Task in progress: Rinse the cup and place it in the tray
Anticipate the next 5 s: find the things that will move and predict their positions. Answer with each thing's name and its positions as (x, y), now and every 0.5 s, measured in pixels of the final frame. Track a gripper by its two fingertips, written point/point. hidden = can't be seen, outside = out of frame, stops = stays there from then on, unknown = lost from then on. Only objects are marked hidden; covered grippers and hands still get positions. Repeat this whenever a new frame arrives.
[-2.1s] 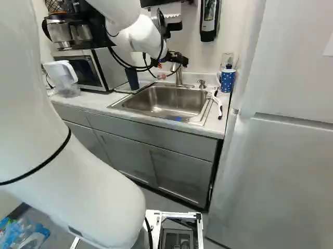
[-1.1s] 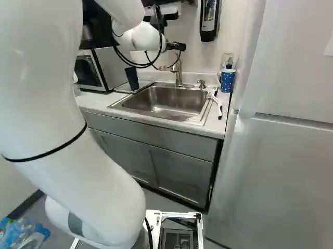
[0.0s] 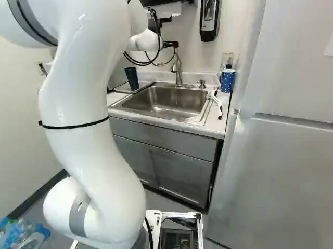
black robot gripper: (155, 46)/(176, 46) (155, 48)/(176, 48) (155, 49)/(176, 50) (155, 50)/(176, 51) (155, 51)/(176, 51) (154, 51)/(176, 51) (156, 52)/(179, 52) (159, 57)/(183, 57) (160, 70)/(185, 70) (160, 81)/(184, 82) (159, 87)/(184, 88)

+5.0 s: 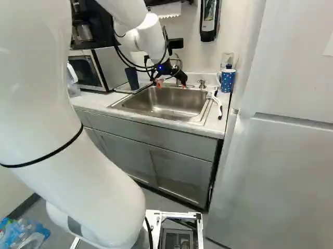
metal faucet handle: (177, 57) (177, 57) (180, 56) (183, 56) (186, 55) (188, 55) (189, 54) (190, 54) (187, 54) (182, 54) (176, 54)

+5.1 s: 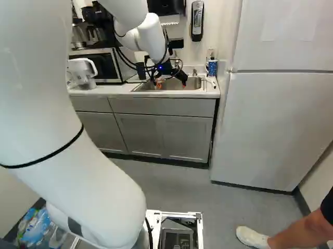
black robot gripper: (159, 87)/(184, 88) (158, 88)/(184, 88) (158, 88)/(184, 89) (157, 90)/(182, 91) (155, 94)/(179, 95) (151, 99)/(176, 100) (147, 104)/(171, 105) (144, 109)/(168, 111) (141, 114)/(165, 116) (139, 116)/(165, 118) (139, 117)/(164, 119)

